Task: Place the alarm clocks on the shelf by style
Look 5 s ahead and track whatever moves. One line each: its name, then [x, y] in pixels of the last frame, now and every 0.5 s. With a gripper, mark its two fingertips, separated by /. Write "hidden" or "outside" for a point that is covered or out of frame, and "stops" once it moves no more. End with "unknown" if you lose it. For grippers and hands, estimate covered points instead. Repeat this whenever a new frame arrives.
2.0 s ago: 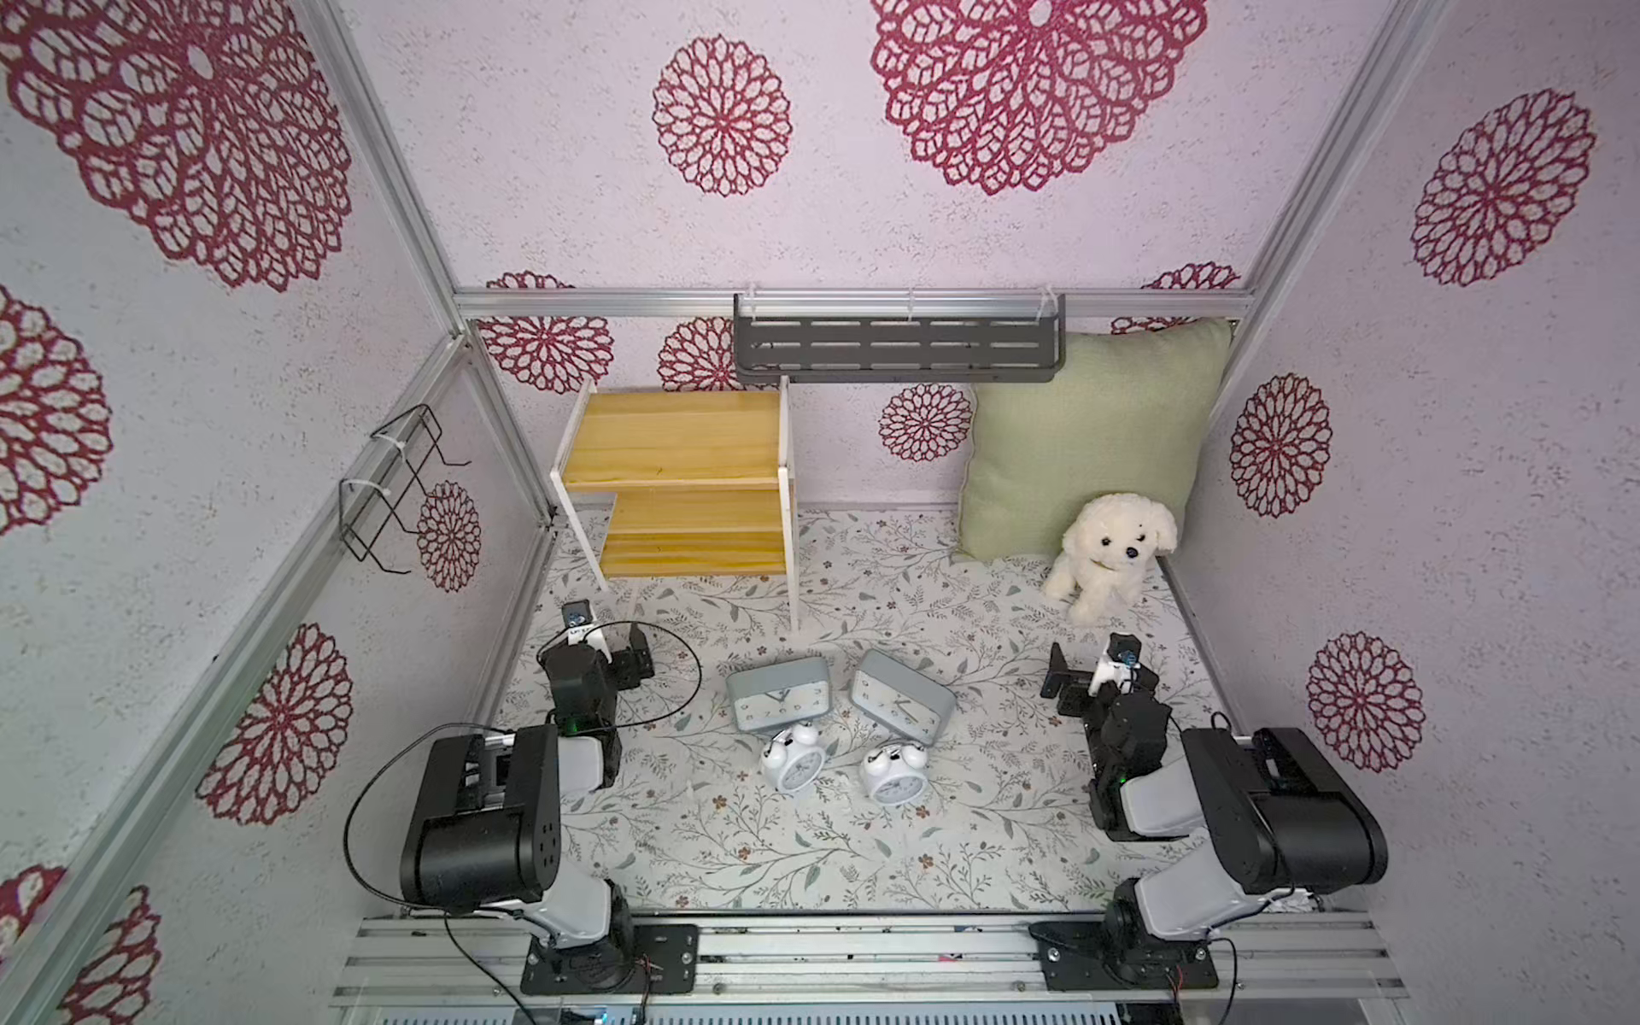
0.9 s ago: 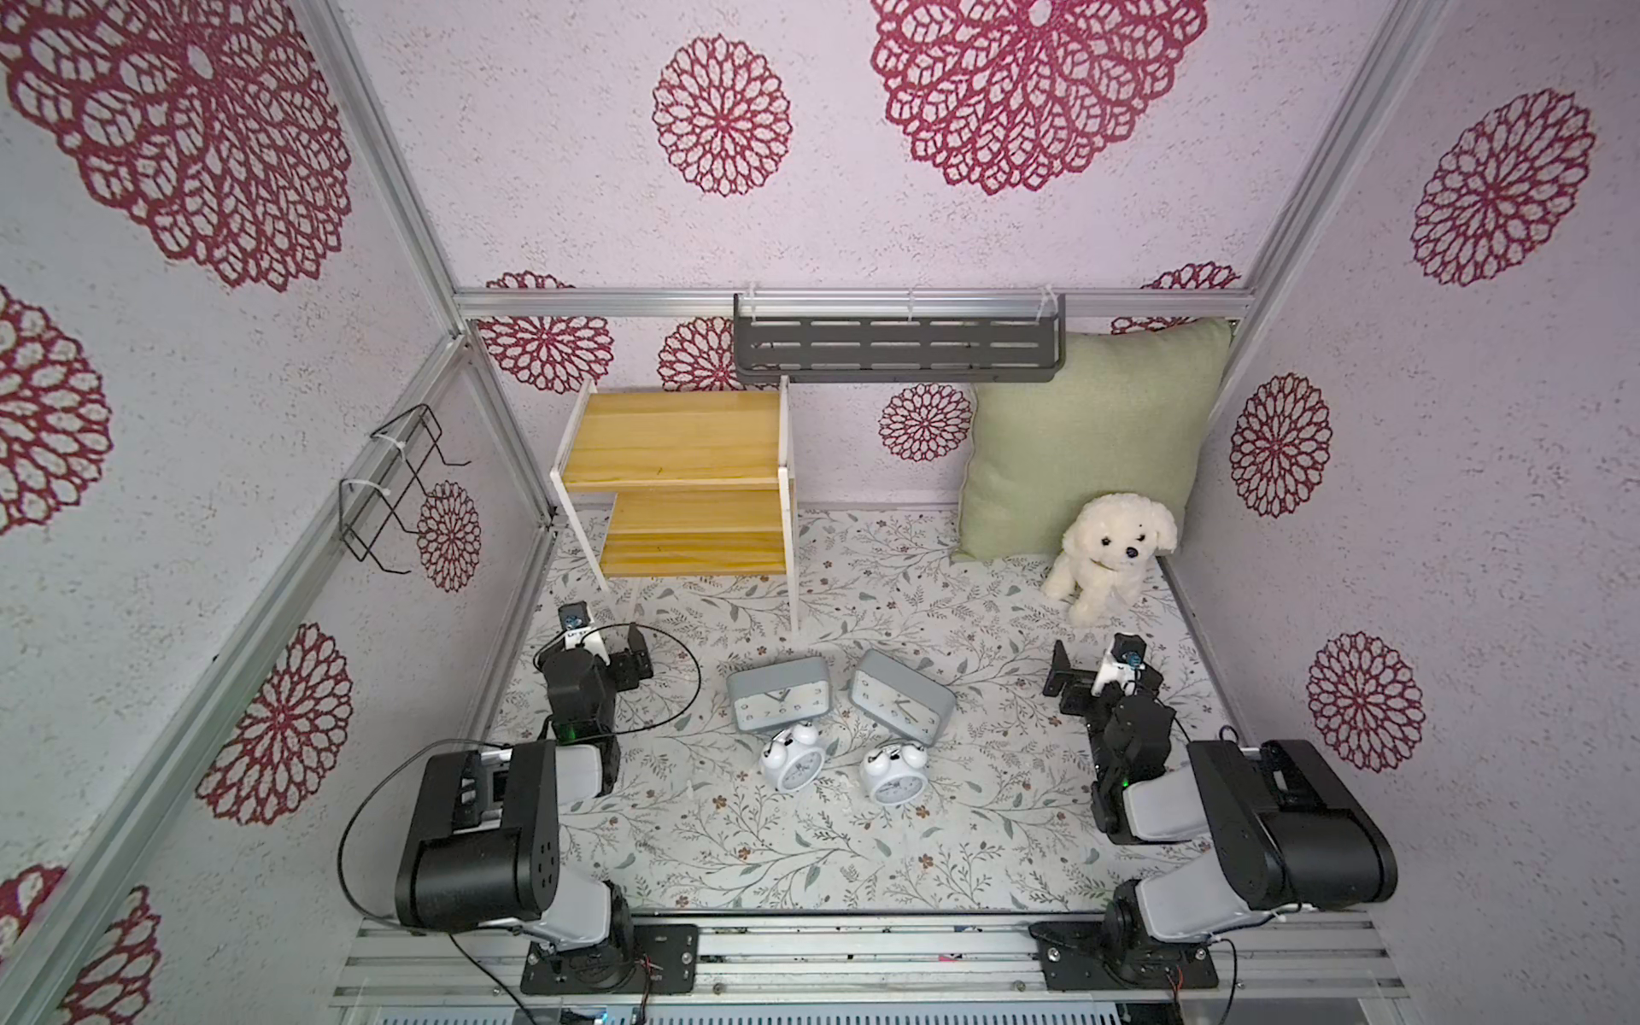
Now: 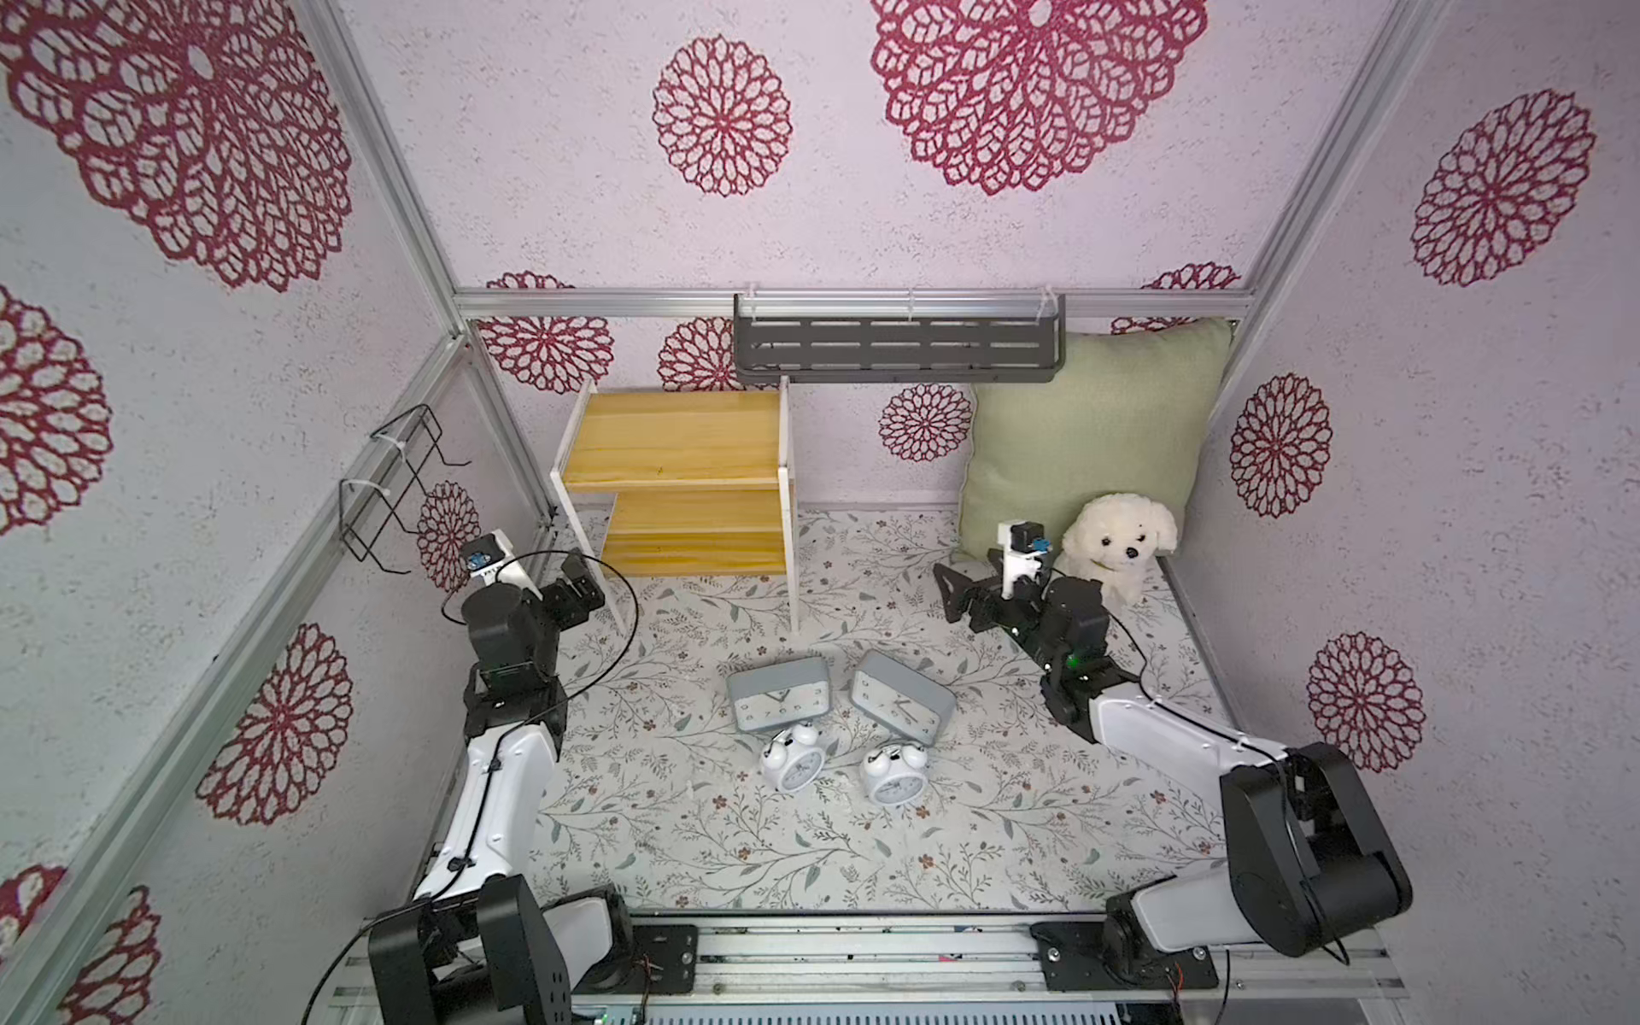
wooden two-tier shelf with white frame: [684, 495] [684, 495] [684, 495] [686, 494] [697, 492] [745, 492] [815, 496] [851, 505] stops
robot's left gripper: [511, 582]/[576, 554] [524, 560]/[580, 542] [535, 538]/[582, 525] [559, 523]/[585, 518] [591, 515]/[603, 515] [642, 511]/[653, 513] [719, 516]/[729, 518] [748, 530]/[758, 533] [750, 551]/[773, 554] [724, 561]/[763, 563] [695, 587]/[739, 591]
robot's right gripper: [935, 568]/[987, 553] [815, 561]/[859, 532] [771, 540]/[811, 514] [769, 521]/[797, 505] [781, 530]/[789, 525] [830, 531]/[837, 527] [907, 534]/[914, 531] [939, 551]/[947, 548] [938, 564]/[960, 557] [936, 579]/[988, 562] [955, 638]/[1007, 614]

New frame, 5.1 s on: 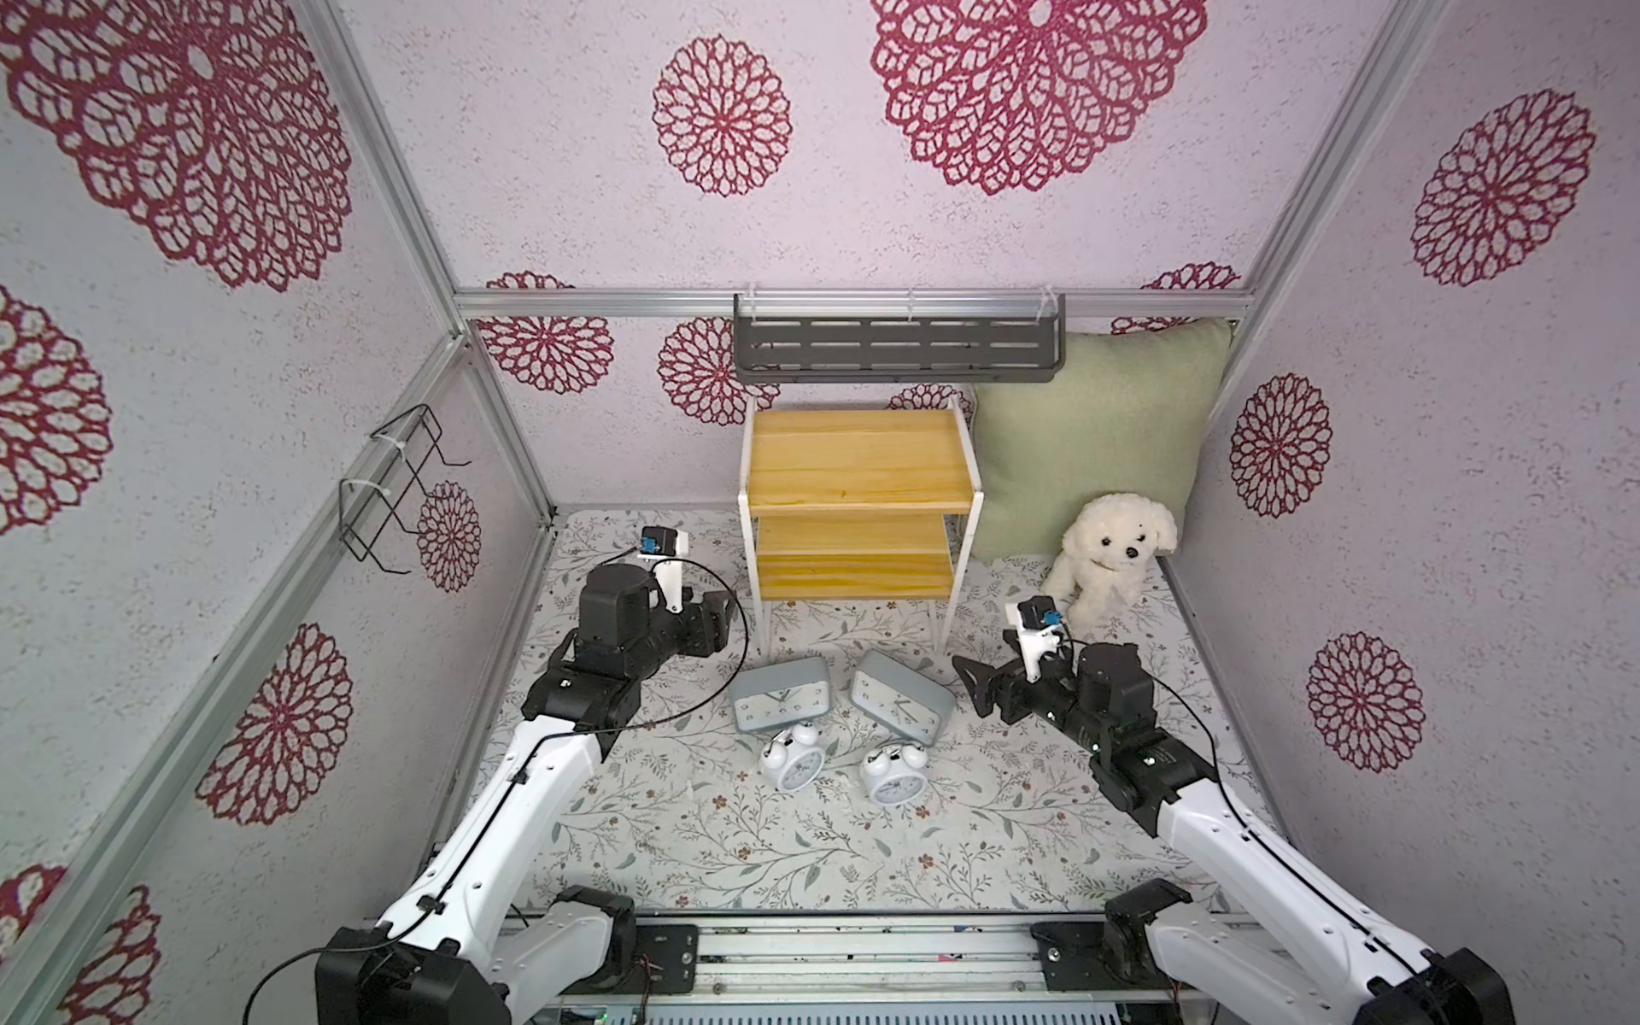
grey rectangular alarm clock: [902, 697] [902, 697] [901, 695] [900, 689] [909, 682] [901, 660] [888, 640] [880, 644] [873, 638] stops
robot's left gripper: [692, 593]/[735, 597] [690, 601]/[734, 605] [690, 603]/[733, 608] [690, 603]/[733, 608] [705, 603]/[745, 612] [751, 604]/[785, 626] [786, 585]/[815, 629] [801, 598]/[817, 648] [810, 603]/[822, 649] [819, 614]/[825, 655] [821, 618]/[824, 643]
robot's right gripper: [954, 660]/[1003, 636] [932, 723]/[978, 697] [927, 723]/[971, 701] [928, 709]/[952, 696] [938, 702]/[961, 688] [933, 680]/[956, 664] [930, 652]/[950, 631] [927, 659]/[944, 634] [923, 650]/[938, 623] stops

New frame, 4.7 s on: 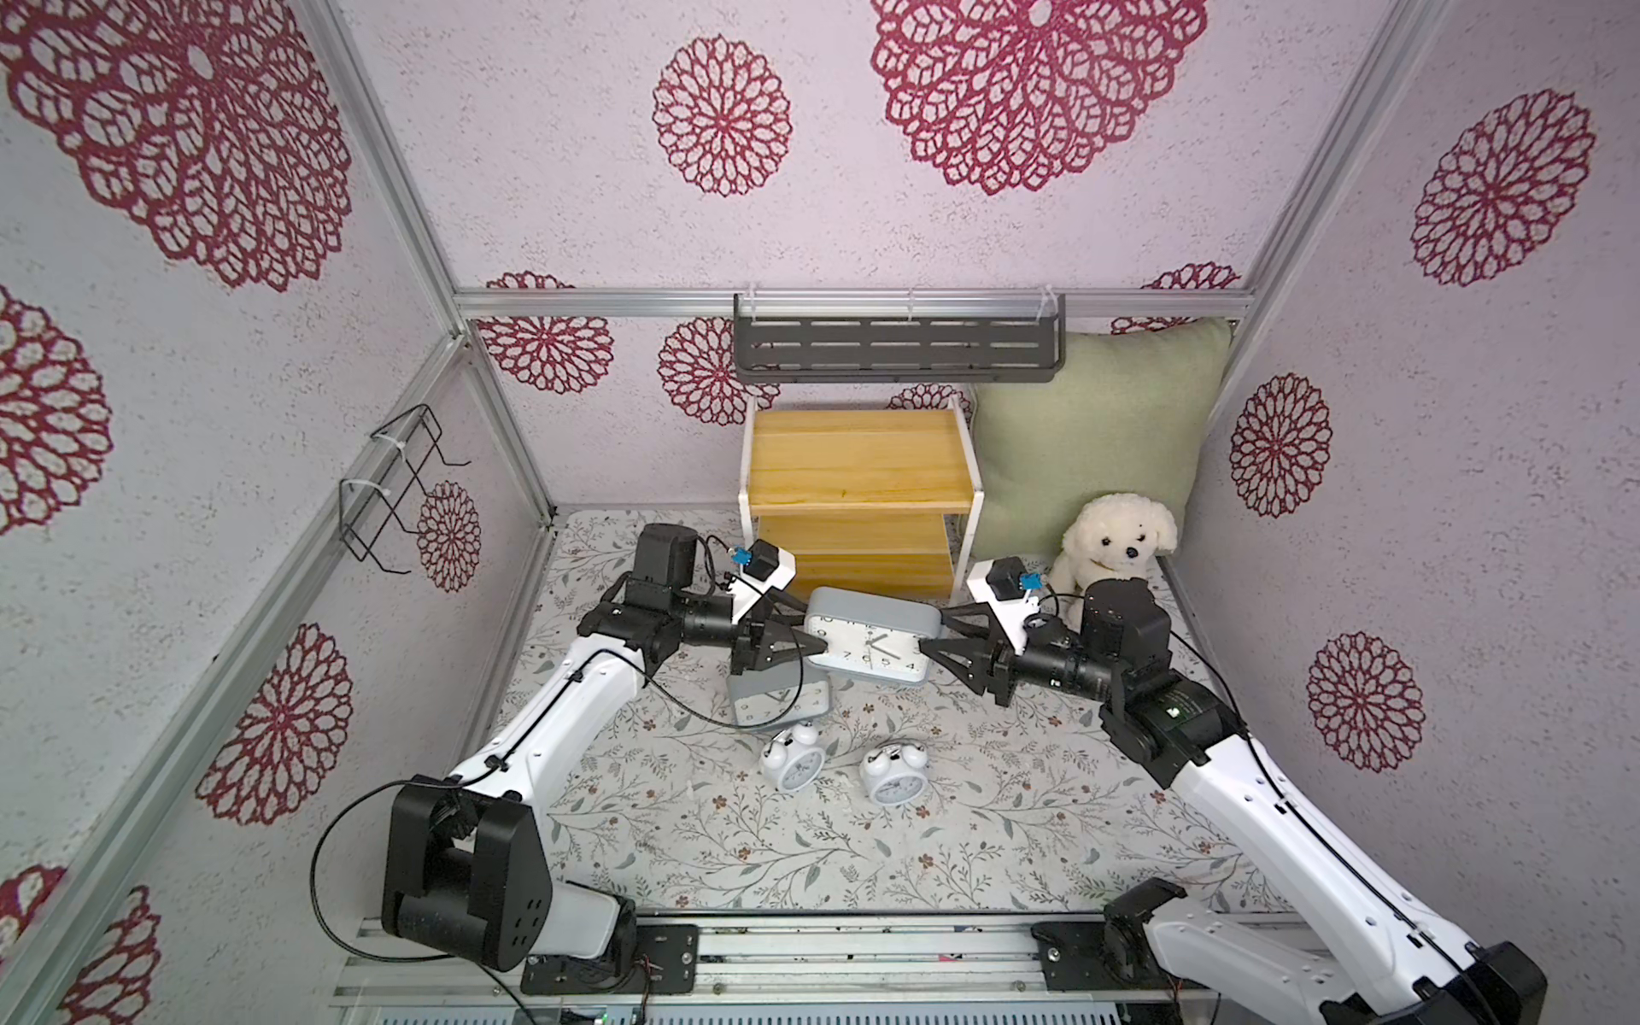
grey rectangular alarm clock: [869, 635] [866, 633] [838, 616] [777, 620] [705, 625] [641, 579] [671, 520] [694, 523] [728, 528] [761, 533] [794, 538]
robot's left gripper: [822, 621]/[824, 644] [814, 613]/[820, 640] [784, 609]/[800, 631] [735, 624]/[758, 642] [653, 628]/[685, 641] [595, 597]/[630, 600] [626, 543]/[650, 543] [655, 541]/[676, 548] [692, 540]/[709, 556] [718, 528]/[731, 546] [750, 528]/[760, 547]
robot's right gripper: [920, 645]/[934, 618] [920, 637]/[933, 609] [928, 618]/[971, 569] [941, 607]/[991, 565] [955, 591]/[1009, 563] [963, 567]/[1015, 549] [958, 553]/[999, 538] [956, 539]/[988, 527] [957, 538]/[975, 531] stops

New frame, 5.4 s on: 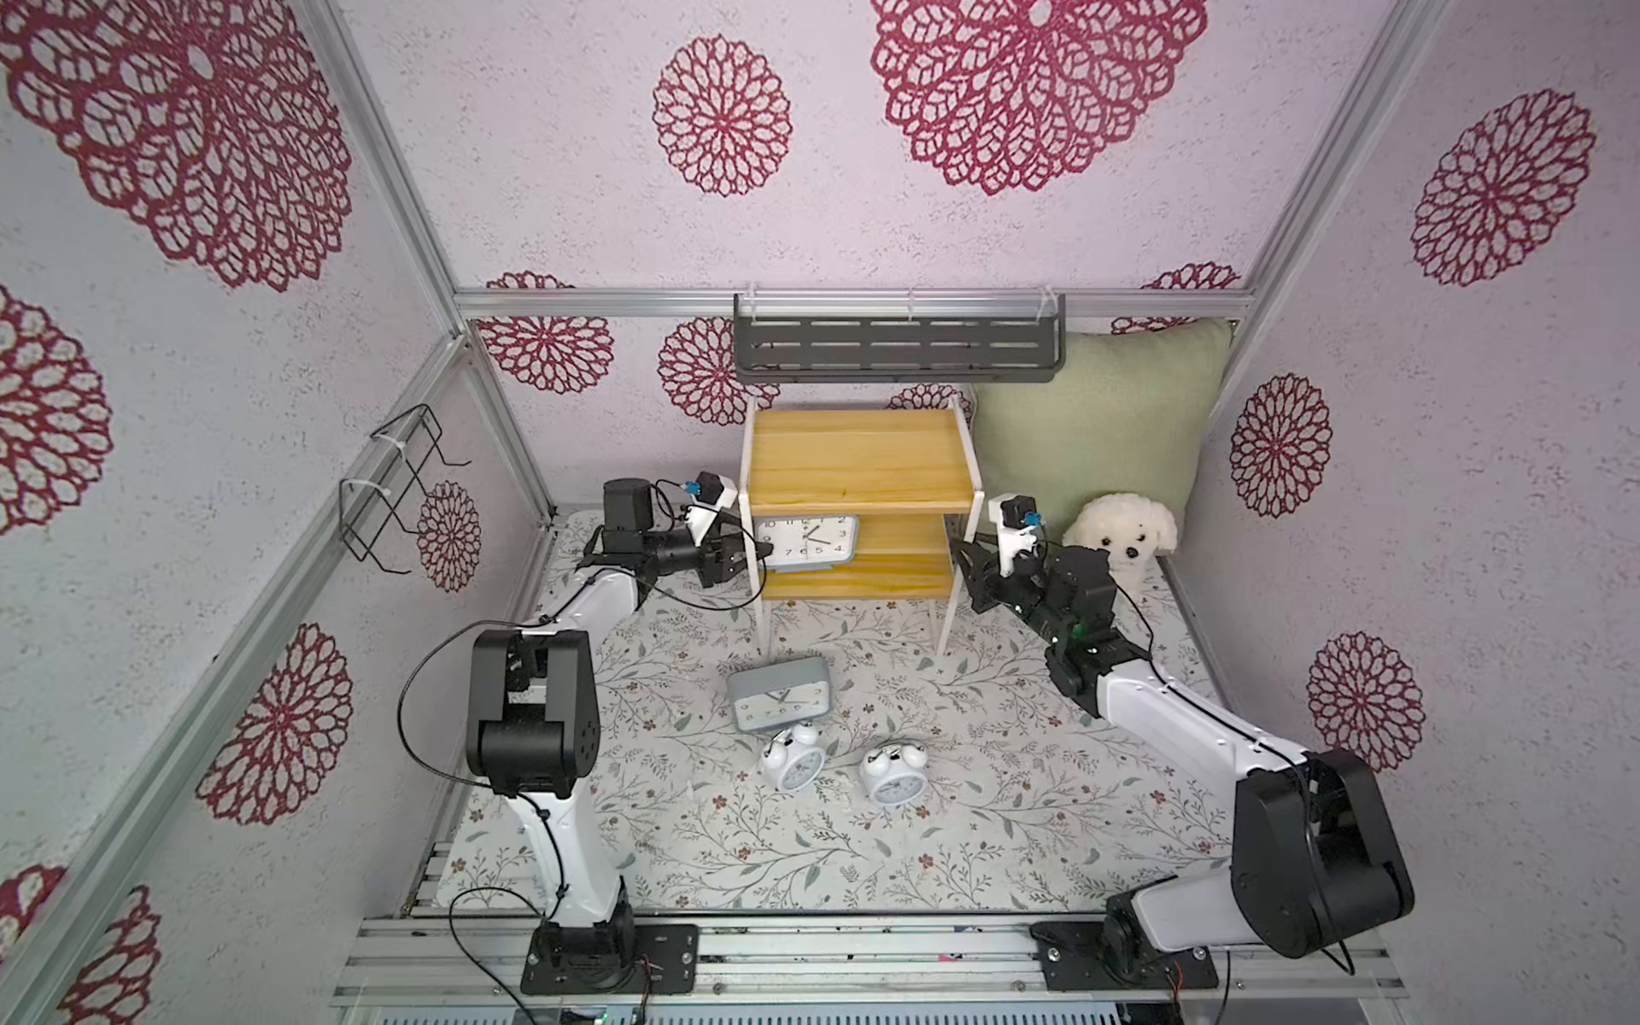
robot's left gripper: [761, 530]/[770, 548] [766, 531]/[775, 551] [760, 521]/[777, 553] [751, 514]/[772, 547] [747, 517]/[770, 550] [726, 519]/[755, 555] [701, 543]/[737, 580] [720, 596]/[755, 638] [725, 649]/[757, 688] [727, 668]/[755, 704] [745, 681]/[758, 702]
robot's right gripper: [953, 541]/[968, 535] [953, 541]/[968, 535] [953, 541]/[968, 535] [953, 542]/[967, 536] [952, 544]/[967, 537] [954, 542]/[977, 532] [953, 546]/[998, 527] [966, 582]/[1018, 559] [974, 616]/[1028, 592] stops

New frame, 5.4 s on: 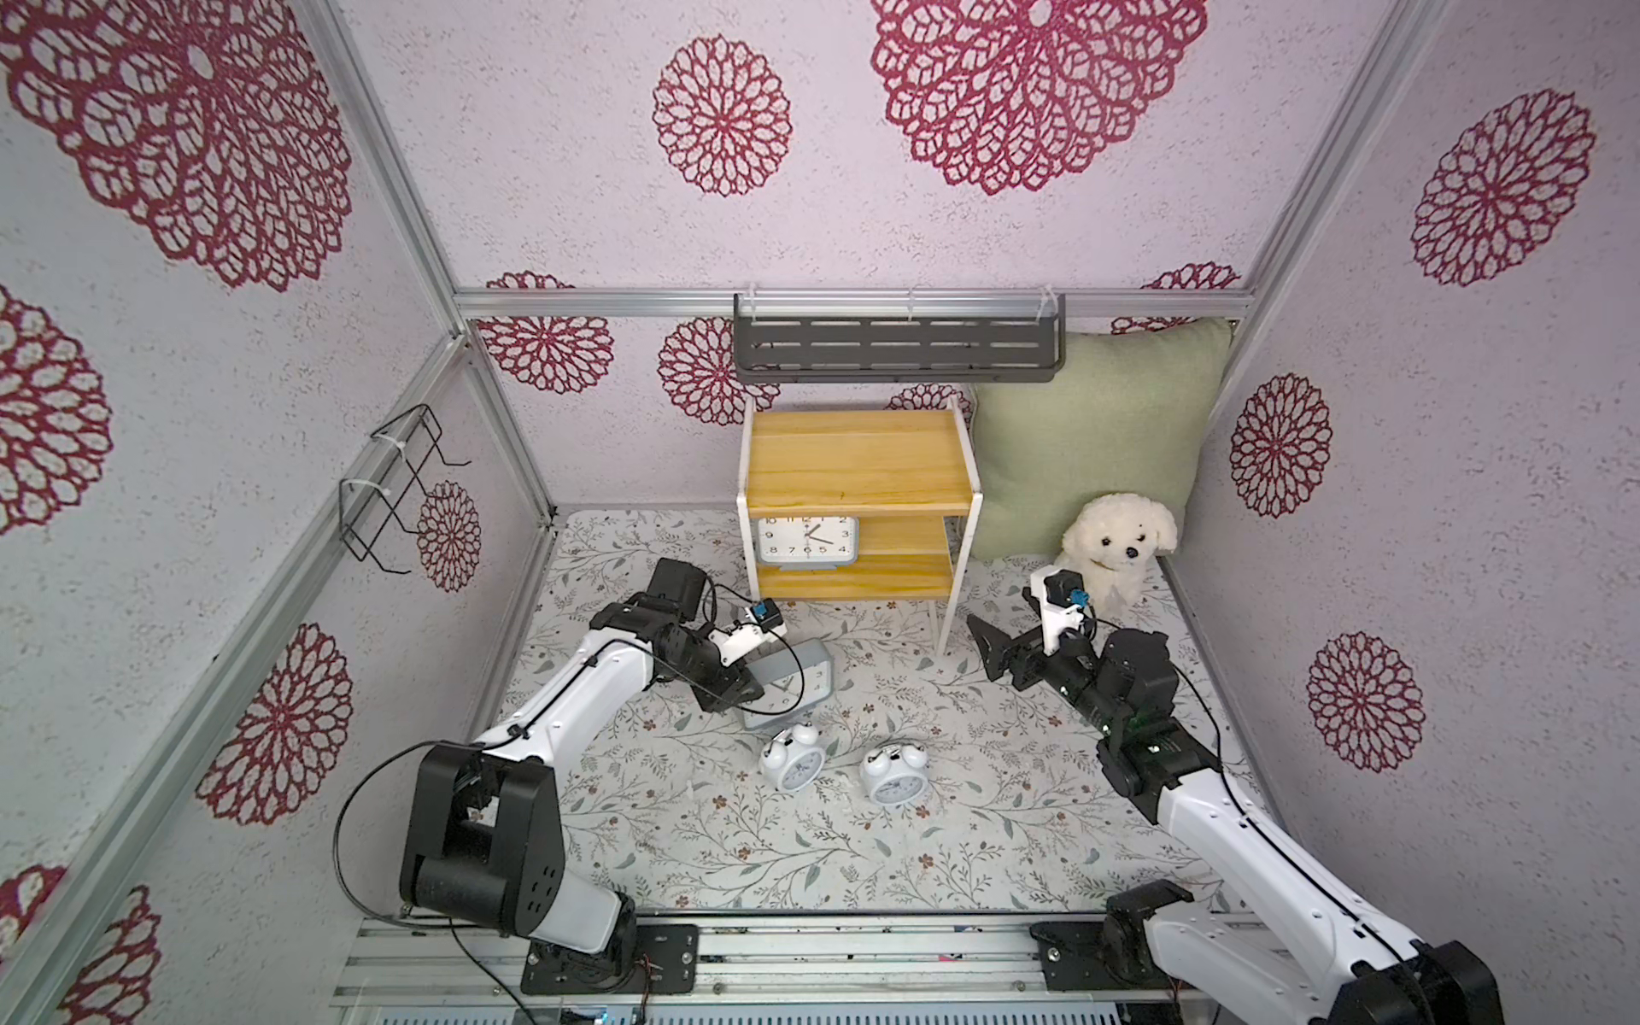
grey rectangular alarm clock: [784, 684] [828, 659] [866, 658] [883, 667] [896, 666] [919, 662] [967, 663] [1015, 652] [1043, 619] [1028, 565] [993, 536]
robot's left gripper: [748, 672]/[761, 695] [782, 624]/[790, 655] [830, 631]/[831, 663] [851, 639]/[849, 671] [853, 633]/[851, 674] [824, 582]/[843, 638] [733, 557]/[778, 579] [708, 543]/[748, 550] [729, 535]/[759, 546] [750, 526]/[758, 529] [749, 527]/[756, 531]
robot's right gripper: [969, 619]/[1023, 592] [940, 671]/[973, 628] [930, 694]/[949, 645] [929, 689]/[941, 648] [931, 685]/[938, 658] [949, 679]/[964, 657] [993, 685]/[1016, 671] [1029, 678]/[1057, 673] [1059, 644]/[1088, 643] [1053, 578]/[1078, 571] [1020, 552]/[1037, 535]

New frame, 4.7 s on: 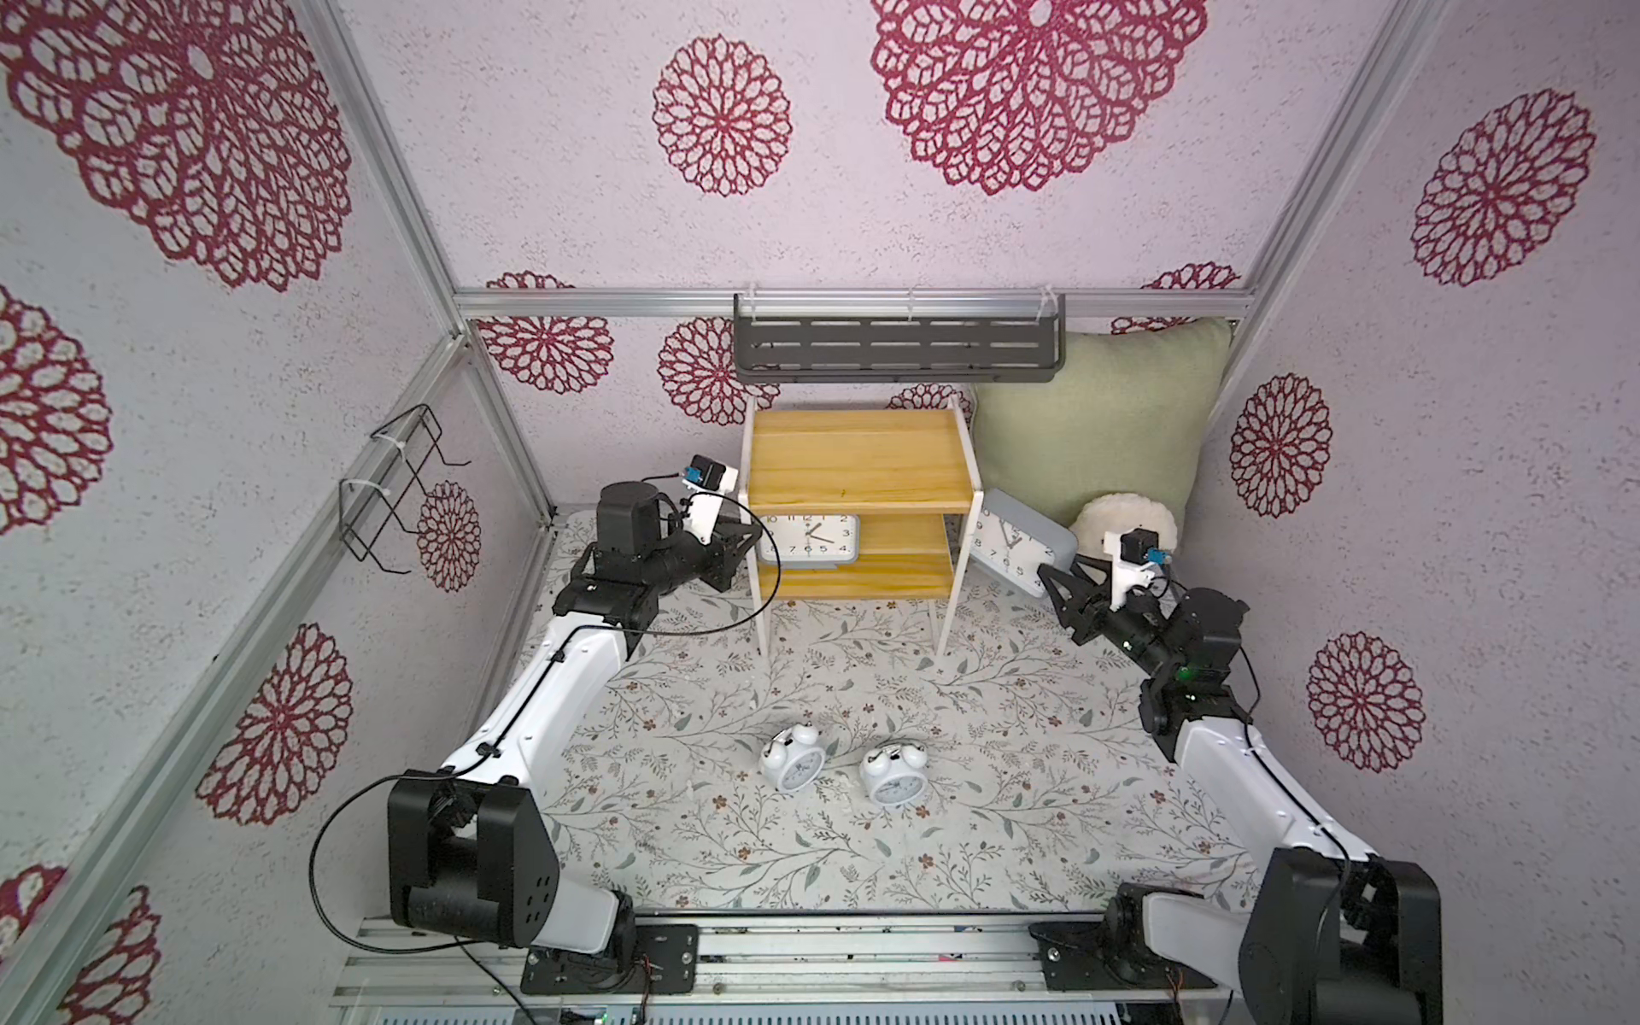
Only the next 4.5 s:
grey rectangular alarm clock: [1020, 546] [983, 531] [952, 529] [934, 534] [926, 537] [918, 539] stops
robot's left gripper: [749, 526]/[757, 530] [748, 527]/[756, 531] [748, 527]/[755, 531] [747, 528]/[754, 532] [747, 529]/[754, 533] [746, 529]/[754, 534] [734, 532]/[757, 542] [719, 522]/[752, 537] [711, 530]/[746, 546] [711, 533]/[746, 549]
robot's right gripper: [1042, 568]/[1065, 556] [1012, 543]/[1027, 524] [988, 538]/[996, 518] [969, 539]/[974, 519] [955, 539]/[958, 519] [951, 541]/[955, 521] [950, 543]/[957, 516] [951, 539]/[965, 502] [961, 530]/[981, 493] [963, 535]/[983, 498]

